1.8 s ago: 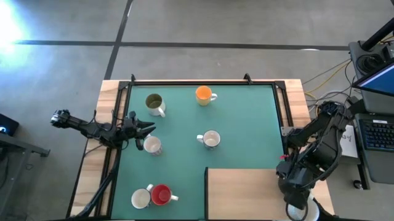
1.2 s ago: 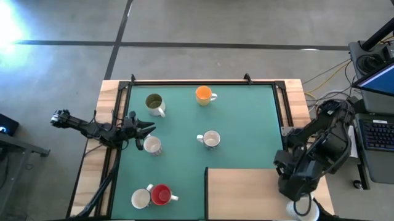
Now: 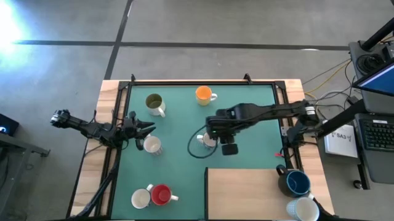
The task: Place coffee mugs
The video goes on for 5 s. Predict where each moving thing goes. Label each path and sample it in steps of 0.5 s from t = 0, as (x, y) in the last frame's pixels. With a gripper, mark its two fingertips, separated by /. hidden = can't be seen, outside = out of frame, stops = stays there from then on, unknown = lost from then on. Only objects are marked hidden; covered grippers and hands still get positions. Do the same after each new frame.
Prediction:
white mug with blue pattern: (211, 139) (211, 139) (211, 139) (218, 134) (226, 129) (233, 127) (237, 128) (242, 130) (247, 138) (251, 158) (257, 177)
robot's right gripper: (217, 138)/(216, 134) (213, 144)/(212, 140) (213, 145)/(212, 143) (214, 136)/(215, 136) (221, 129)/(221, 129) (219, 128)/(221, 126) (223, 133)/(225, 130) (230, 138)/(230, 138) (242, 146)/(242, 146) (249, 162)/(249, 162) (260, 186)/(260, 186)

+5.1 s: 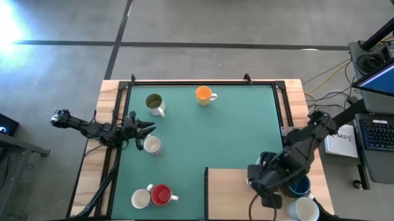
white mug with blue pattern: (259, 178) (267, 185) stops
robot's right gripper: (262, 189)/(262, 189) (273, 200)/(273, 200) (274, 203)/(274, 203) (272, 206)/(271, 203) (272, 205)/(271, 202) (268, 198)/(267, 194) (260, 186)/(260, 183) (265, 177)/(265, 174) (265, 178)/(264, 175) (264, 180)/(263, 176) (261, 182)/(260, 178)

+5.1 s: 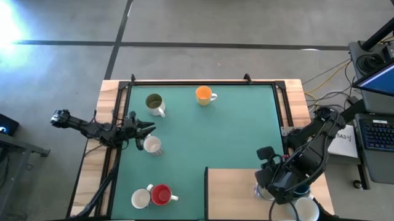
white mug with blue pattern: (267, 187) (268, 191) (270, 195) (273, 200) (279, 206) stops
robot's right gripper: (260, 182)/(259, 179) (259, 186)/(257, 180) (261, 188)/(261, 188) (269, 199)/(268, 198) (273, 204)/(273, 203) (275, 203)/(274, 201) (276, 201)/(274, 198) (265, 190)/(264, 187) (233, 144)/(233, 142) (200, 112)/(201, 110) (200, 105)/(203, 101)

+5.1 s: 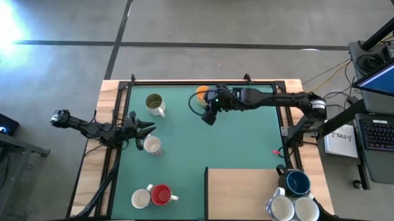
yellow mug with orange interior: (204, 95) (204, 95) (204, 95) (205, 96) (209, 100) hidden hidden hidden (239, 172) (247, 181) (265, 184)
robot's right gripper: (202, 103)/(205, 99) (202, 102)/(204, 98) (200, 100)/(202, 95) (200, 99)/(201, 96) (202, 103)/(202, 103) (209, 121)/(209, 121) (212, 135)/(211, 135) (227, 150)/(226, 150) (241, 174)/(241, 174) (257, 191)/(257, 191) (276, 192)/(276, 192)

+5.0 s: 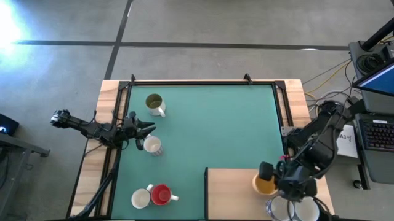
robot's right gripper: (276, 192)/(276, 192) (280, 194)/(280, 194) (276, 191)/(276, 190) (275, 191)/(275, 191) (276, 190)/(276, 190) (276, 190)/(276, 190) (276, 191)/(275, 190) (277, 193)/(274, 191) (279, 192)/(276, 189) (267, 174)/(266, 171) (260, 172)/(259, 165)

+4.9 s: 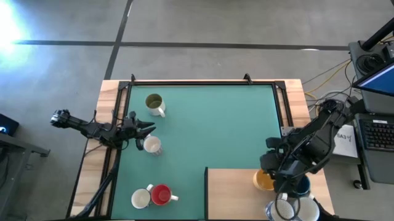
robot's right gripper: (263, 174)/(261, 167) (258, 171)/(258, 165) (258, 171)/(257, 166) (261, 173)/(261, 173) (265, 174)/(265, 174) stops

